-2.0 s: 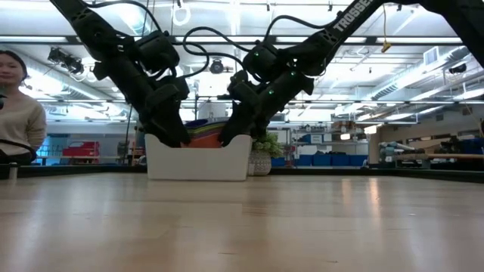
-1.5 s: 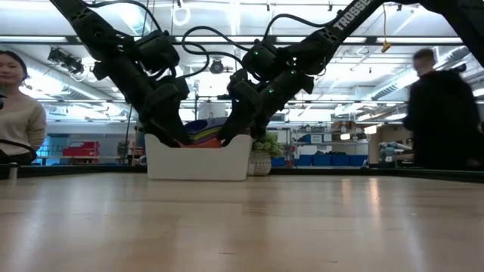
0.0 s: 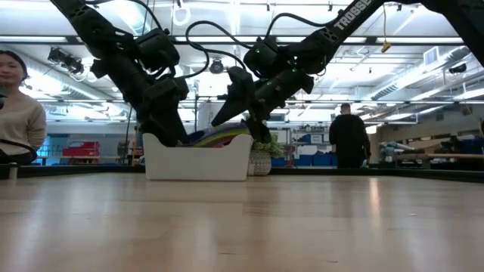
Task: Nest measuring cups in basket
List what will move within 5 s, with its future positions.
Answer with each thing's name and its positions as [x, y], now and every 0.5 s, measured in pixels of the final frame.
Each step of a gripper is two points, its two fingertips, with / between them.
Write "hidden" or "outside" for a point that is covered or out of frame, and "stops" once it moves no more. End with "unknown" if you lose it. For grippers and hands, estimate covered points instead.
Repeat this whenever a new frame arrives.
stack of colorful nested measuring cups: [211, 145] [202, 154] stops
robot's left gripper: [174, 160]/[180, 151] [169, 153]/[176, 145] [165, 147]/[171, 141] [172, 125]/[177, 115] [176, 111]/[184, 98] [165, 99]/[170, 88] [154, 85]/[157, 74] [142, 63]/[144, 52] [132, 44]/[132, 31] [115, 44]/[115, 31] [107, 48]/[108, 35]
robot's right gripper: [216, 134]/[227, 151] [220, 133]/[230, 148] [223, 132]/[232, 144] [221, 120]/[230, 133] [219, 109]/[227, 123] [226, 102]/[232, 115] [250, 93]/[254, 106] [282, 69]/[285, 83] [313, 44]/[314, 60] [345, 34]/[344, 53] [362, 31]/[361, 50]

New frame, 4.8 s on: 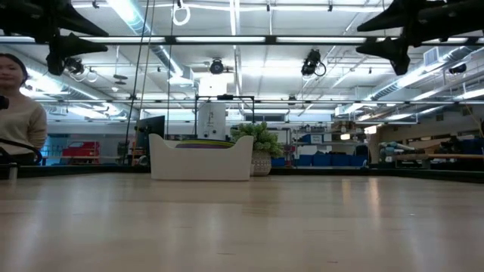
robot's left gripper: [107, 48]/[108, 34] [108, 48]/[108, 35] [107, 49]/[108, 35] [105, 57]/[106, 45] [116, 72]/[117, 60] [127, 96]/[128, 84] [129, 95]/[130, 84] [129, 93]/[129, 85] [131, 87]/[131, 86] [132, 84]/[132, 82] [132, 82]/[132, 81]
robot's right gripper: [354, 32]/[354, 51] [371, 31]/[370, 49] [373, 39]/[371, 57] [370, 56]/[369, 72] [365, 72]/[365, 88] [365, 76]/[365, 93] [365, 79]/[365, 96] [365, 80]/[365, 95] [366, 88]/[364, 88] stops

